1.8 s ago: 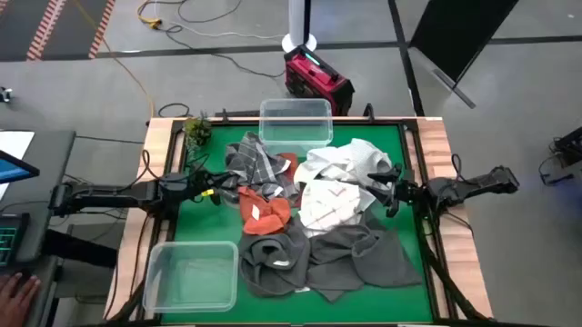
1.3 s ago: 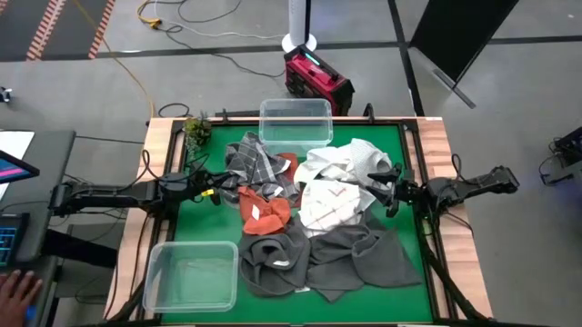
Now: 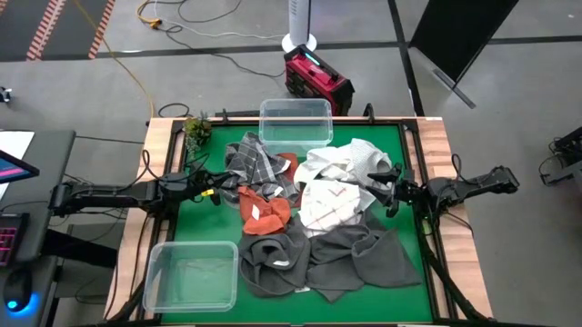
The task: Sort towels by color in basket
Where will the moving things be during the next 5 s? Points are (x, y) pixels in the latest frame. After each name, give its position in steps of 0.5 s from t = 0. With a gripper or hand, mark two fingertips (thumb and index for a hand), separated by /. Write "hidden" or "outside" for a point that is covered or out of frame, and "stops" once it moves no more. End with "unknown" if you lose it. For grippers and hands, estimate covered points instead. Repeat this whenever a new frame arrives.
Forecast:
robot's left gripper: (230, 174)/(231, 174) (230, 174)/(231, 174) (230, 174)/(231, 174) (231, 173)/(231, 174) (234, 179)/(234, 179) (235, 172)/(235, 173) (236, 159)/(237, 160) (239, 143)/(244, 156) (242, 149)/(245, 161) (250, 163)/(250, 164) (264, 133)/(264, 133)
robot's right gripper: (365, 187)/(367, 176) (365, 187)/(367, 176) (365, 187)/(367, 176) (365, 187)/(368, 176) (366, 186)/(368, 175) (365, 190)/(366, 179) (351, 189)/(354, 176) (326, 198)/(330, 184) stops

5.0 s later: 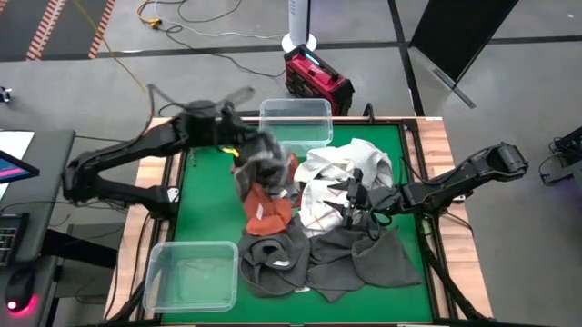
grey plaid towel: (263, 167) (264, 150) (249, 126) (245, 101) (256, 78) (260, 62) (268, 61) (277, 60) (281, 62) (280, 68) (294, 77)
robot's left gripper: (264, 133)/(264, 133) (247, 114)/(247, 114) (218, 76)/(218, 76) (233, 27)/(233, 27) outside outside outside outside outside outside outside

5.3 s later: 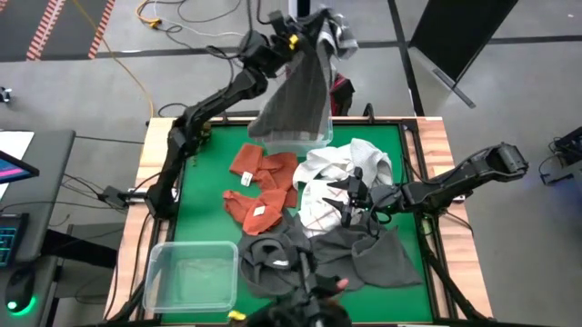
grey plaid towel: (304, 84) (304, 98) (296, 113) (295, 115) (294, 117) (293, 120) stops
hand on the left: (314, 295)/(346, 282) (320, 292)/(351, 279) outside outside outside (244, 277)/(279, 290) (248, 276)/(284, 291) (248, 282)/(286, 296) (242, 297)/(281, 303) (234, 303)/(276, 303) (234, 304)/(273, 305)
robot's left gripper: (325, 8)/(325, 8) (340, 55)/(340, 55) (297, 82)/(297, 82) (276, 108)/(276, 108) (298, 116)/(298, 116) (289, 117)/(288, 117) (299, 120)/(293, 126) (294, 124)/(288, 132) (293, 116)/(286, 124) (289, 105)/(285, 116) (302, 105)/(299, 116)
robot's right gripper: (323, 199)/(327, 185) (323, 202)/(327, 188) (323, 203)/(327, 189) (323, 201)/(327, 187) (323, 200)/(327, 186) (322, 206)/(326, 192) (320, 210)/(323, 196) (325, 210)/(328, 196) stops

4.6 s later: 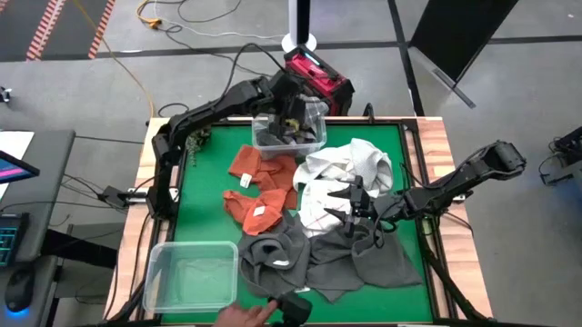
hand on the left: (233, 304)/(275, 302) (234, 304)/(273, 306) (235, 303)/(271, 308) outside outside outside (239, 288)/(268, 283) (255, 277)/(278, 258) (254, 282)/(272, 265) (257, 273)/(281, 280) (257, 275)/(288, 288)
robot's left gripper: (297, 102)/(294, 114) (301, 106)/(299, 115) (289, 119)/(289, 119) (267, 131)/(267, 131) (281, 144)/(281, 144) (293, 106)/(293, 106) (294, 117)/(294, 117) (300, 115)/(300, 115) (295, 133)/(295, 133) (293, 140)/(293, 141) (294, 136)/(291, 140)

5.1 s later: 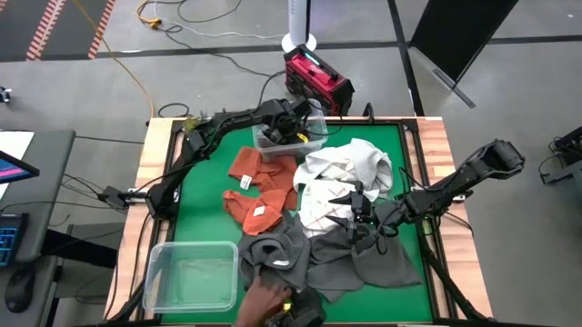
dark grey towel: (274, 259) (274, 259) (274, 259) (274, 259) (274, 259) (275, 259) (278, 258) (278, 257) (277, 255) (276, 248) (274, 218)
orange towel: (256, 211) (256, 211) (256, 211) (256, 211) (256, 211) (256, 211) (256, 211) (256, 210) (255, 207) (255, 199) (255, 188)
clear plastic bin: (191, 277) (191, 277) (191, 277) (191, 277) (191, 277) (196, 281) (206, 288) stops
hand on the left: (257, 276)/(290, 291) (236, 293)/(275, 298) outside outside outside outside outside outside outside outside outside
robot's left gripper: (295, 135)/(290, 140) (290, 119)/(285, 127) (283, 130)/(281, 141) (283, 176)/(280, 184) (275, 210)/(271, 217) (275, 240)/(270, 247) (278, 239)/(272, 248) (271, 245)/(270, 245) (268, 235)/(268, 235) (265, 219)/(264, 219) (262, 143)/(262, 143)
robot's right gripper: (326, 217)/(329, 202) (326, 217)/(329, 202) (325, 211)/(328, 196) (329, 208)/(332, 193) (339, 224)/(341, 209) (328, 218)/(331, 202) (324, 219)/(328, 203) (324, 218)/(327, 203) (323, 219)/(326, 203) (320, 219)/(324, 203) (311, 219)/(314, 203)

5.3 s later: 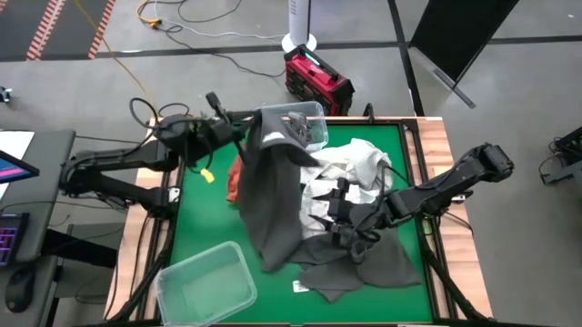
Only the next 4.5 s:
dark grey towel: (274, 186) (268, 161) (264, 122) (264, 96) (269, 94) (274, 92) (278, 91) (305, 82) (296, 103) (289, 122)
robot's left gripper: (263, 110)/(263, 110) (249, 84)/(249, 84) (235, 27)/(235, 27) outside outside outside outside (274, 42)/(274, 42) (269, 59)/(269, 59) (268, 85)/(268, 85)
robot's right gripper: (309, 215)/(313, 198) (308, 219)/(312, 203) (300, 223)/(305, 207) (288, 196)/(291, 179) (284, 147)/(290, 131) (273, 148)/(276, 133) (269, 134)/(269, 134) (301, 73)/(301, 73) (284, 108)/(285, 108) (297, 123)/(298, 122)

